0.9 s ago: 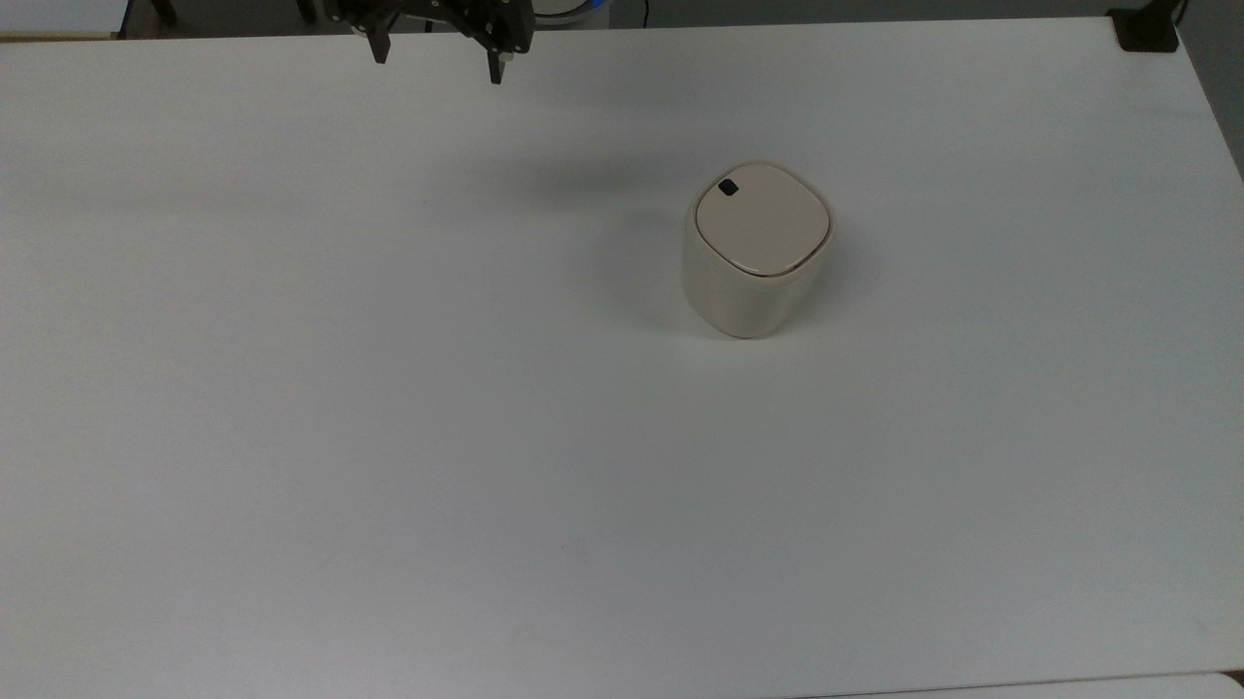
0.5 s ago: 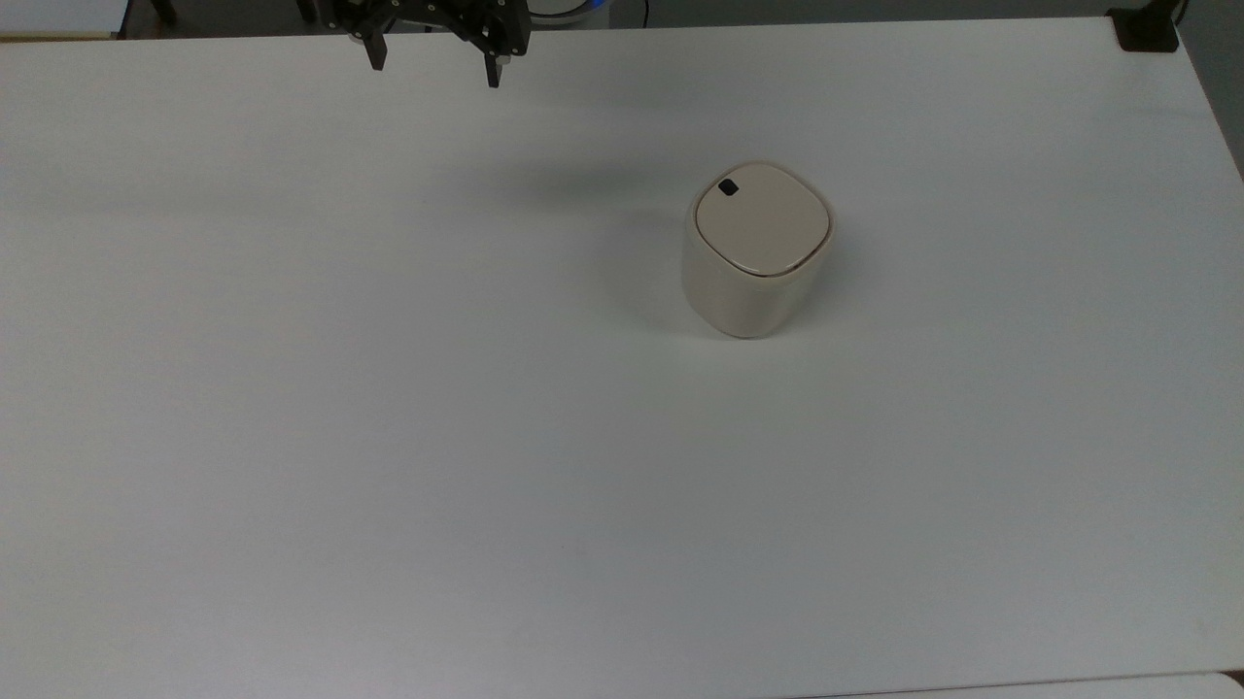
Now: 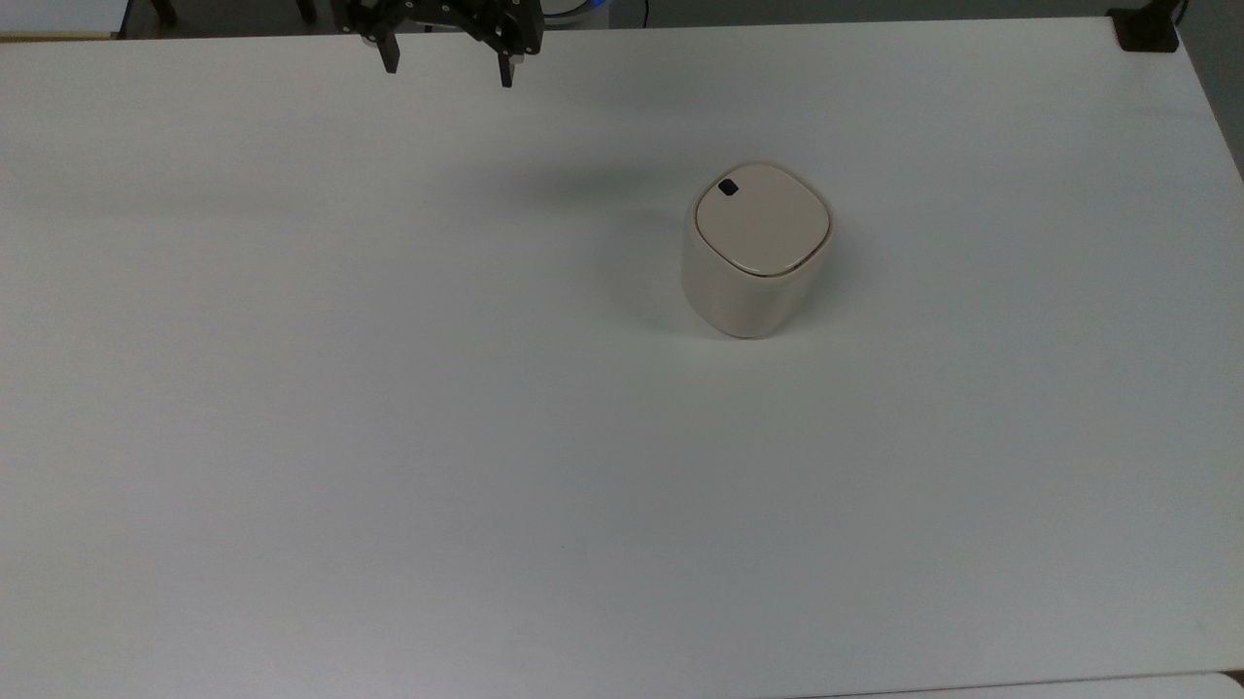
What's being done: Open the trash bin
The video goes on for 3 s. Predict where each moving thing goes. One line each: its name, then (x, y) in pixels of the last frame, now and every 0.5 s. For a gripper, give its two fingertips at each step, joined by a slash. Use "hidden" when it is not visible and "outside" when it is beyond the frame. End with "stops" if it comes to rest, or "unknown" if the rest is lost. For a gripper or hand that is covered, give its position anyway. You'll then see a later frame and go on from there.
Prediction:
beige trash bin lid: (762, 219) (762, 219) (762, 219) (762, 220) (768, 221) (810, 217) (807, 216)
gripper: (402, 66)/(507, 79) (578, 129)/(608, 126) (699, 156)/(700, 156) (741, 198)/(741, 198) (746, 202)/(747, 201) (649, 151)/(652, 150) (441, 105)/(514, 96)

